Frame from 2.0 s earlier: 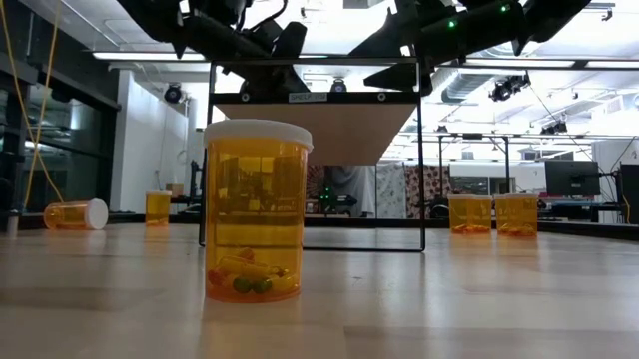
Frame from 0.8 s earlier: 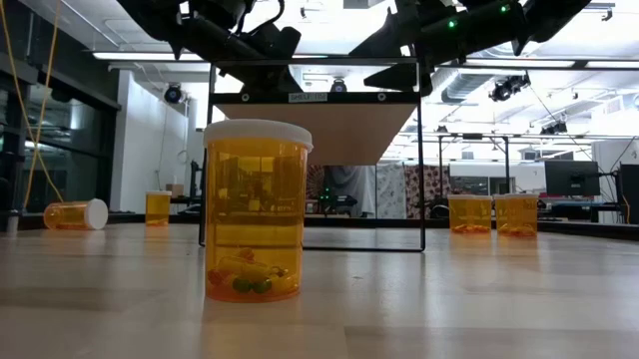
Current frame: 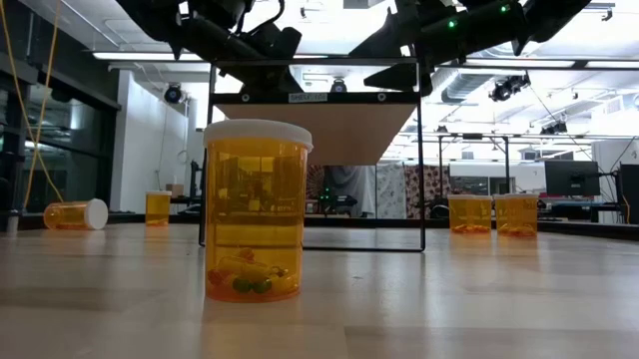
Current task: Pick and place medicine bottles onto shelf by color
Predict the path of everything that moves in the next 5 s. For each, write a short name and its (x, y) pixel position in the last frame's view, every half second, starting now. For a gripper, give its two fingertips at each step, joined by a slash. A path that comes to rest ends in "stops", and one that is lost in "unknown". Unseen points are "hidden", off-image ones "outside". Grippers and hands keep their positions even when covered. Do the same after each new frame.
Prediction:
robot's left gripper: (305, 107)/(305, 107) (305, 99)/(305, 99) (306, 86)/(306, 86) (306, 97)/(306, 97) (311, 93)/(311, 93) (316, 97)/(316, 97) (311, 104)/(311, 104) (310, 106)/(310, 106) (306, 72)/(306, 72) (259, 31)/(259, 31) (230, 27)/(230, 27)
robot's right gripper: (350, 59)/(364, 83) (350, 59)/(364, 83) (350, 59)/(364, 83) (350, 59)/(364, 83) (350, 59)/(364, 83) (350, 59)/(364, 83) (350, 59)/(364, 83) (350, 59)/(364, 83) (350, 59)/(364, 83) (350, 60)/(364, 82) (374, 83)/(395, 99)

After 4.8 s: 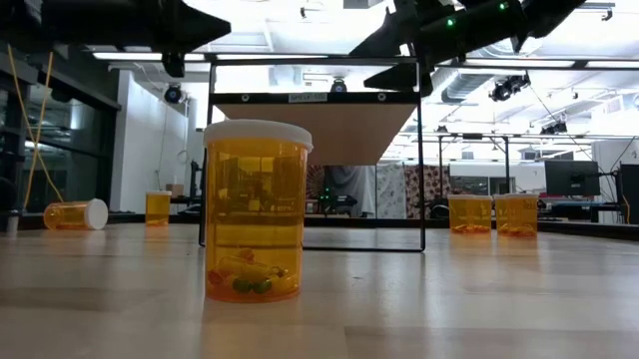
amber pill bottle with white cap: (521, 214) (521, 214) (521, 214) (521, 214) (517, 214) (480, 159) (435, 90) (359, 76) (344, 102) hidden hidden
robot's right gripper: (350, 59)/(364, 84) (453, 135)/(481, 133) (505, 196)/(538, 185) (494, 207)/(529, 201) (502, 208)/(527, 205) (507, 201)/(527, 197) (426, 84)/(440, 94) (353, 70)/(367, 77) (333, 101)/(348, 105) (333, 107)/(347, 112) (330, 110)/(346, 115)

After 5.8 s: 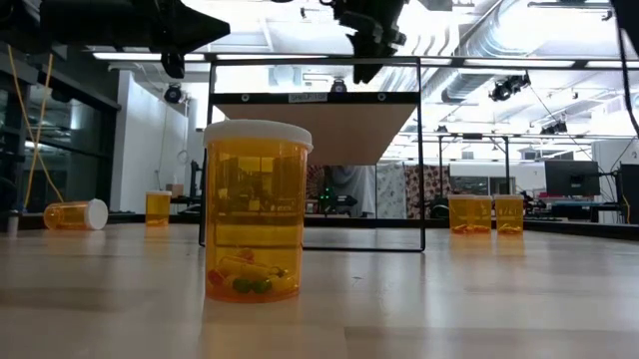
amber pill bottle with white cap: (158, 208) (158, 208) (158, 208) (158, 208) (158, 208) (158, 208) (158, 208) (165, 208) (172, 208) (188, 196) (213, 134)
robot's left gripper: (231, 29)/(231, 29) (230, 21)/(230, 21) (228, 54)/(229, 53) (179, 128)/(201, 130) (152, 170)/(181, 174) (140, 190)/(172, 196) (141, 194)/(173, 199) (153, 196)/(178, 198) (164, 197)/(185, 198) (182, 192)/(202, 190) (200, 134)/(216, 128)
robot's right gripper: (358, 83)/(367, 83) (432, 99)/(435, 100) (439, 110)/(447, 112) (434, 116)/(442, 118) stops

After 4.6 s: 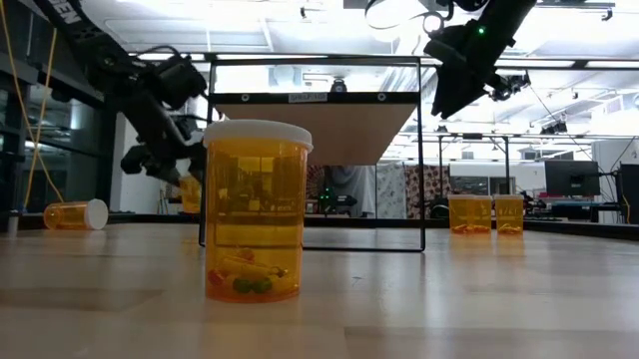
amber pill bottle with white cap: (192, 193) (219, 119) (246, 45) (293, 85) (295, 100) stops
robot's left gripper: (184, 185)/(203, 183) (203, 117)/(219, 111) (251, 45)/(258, 33) (300, 77)/(307, 73) (301, 88)/(309, 85) (289, 65)/(300, 61) (257, 28)/(264, 10) (236, 60)/(241, 40) stops
robot's right gripper: (434, 116)/(443, 119) (434, 116)/(442, 119) (434, 116)/(442, 118) (434, 116)/(443, 119) (436, 117)/(444, 120) (436, 117)/(445, 120) (469, 133)/(479, 133) (490, 169)/(509, 166) (497, 191)/(522, 185) (500, 214)/(521, 205) (501, 215)/(517, 208)

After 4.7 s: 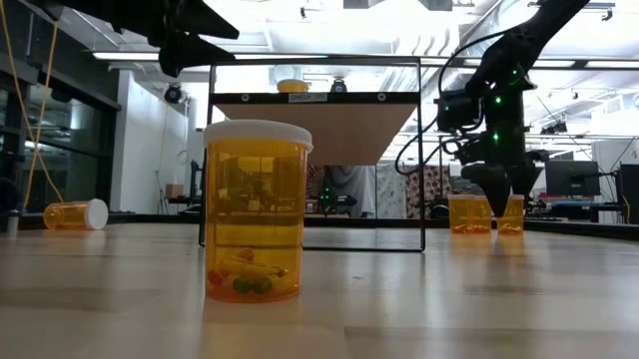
amber pill bottle with white cap: (509, 214) (518, 213) (521, 195) (463, 116) (403, 75) (371, 87) (339, 98) (339, 100) stops
robot's right gripper: (500, 216)/(520, 207) (503, 214)/(516, 208) (515, 204)/(527, 199) (448, 112)/(460, 121) (367, 68)/(378, 81) (329, 90)/(340, 98) (326, 97)/(339, 105) (324, 105)/(338, 113) (321, 103)/(336, 112) (322, 82)/(341, 95) (362, 78)/(378, 80)

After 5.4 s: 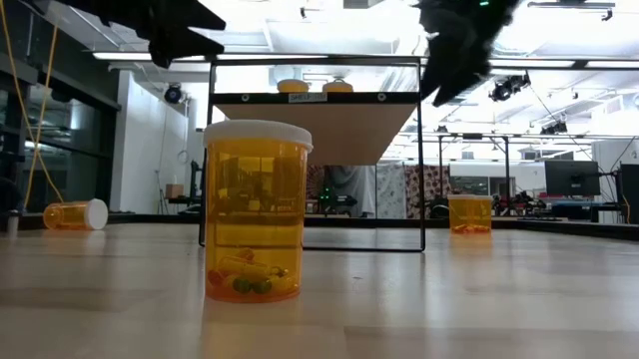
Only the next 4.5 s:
robot's right gripper: (419, 101)/(434, 108) (417, 49)/(425, 75) (424, 75)/(445, 95) (455, 159)/(490, 166) (455, 193)/(492, 198) (461, 199)/(499, 202) (469, 202)/(507, 202) (467, 205)/(504, 207) (468, 206)/(504, 207) (474, 206)/(498, 206)

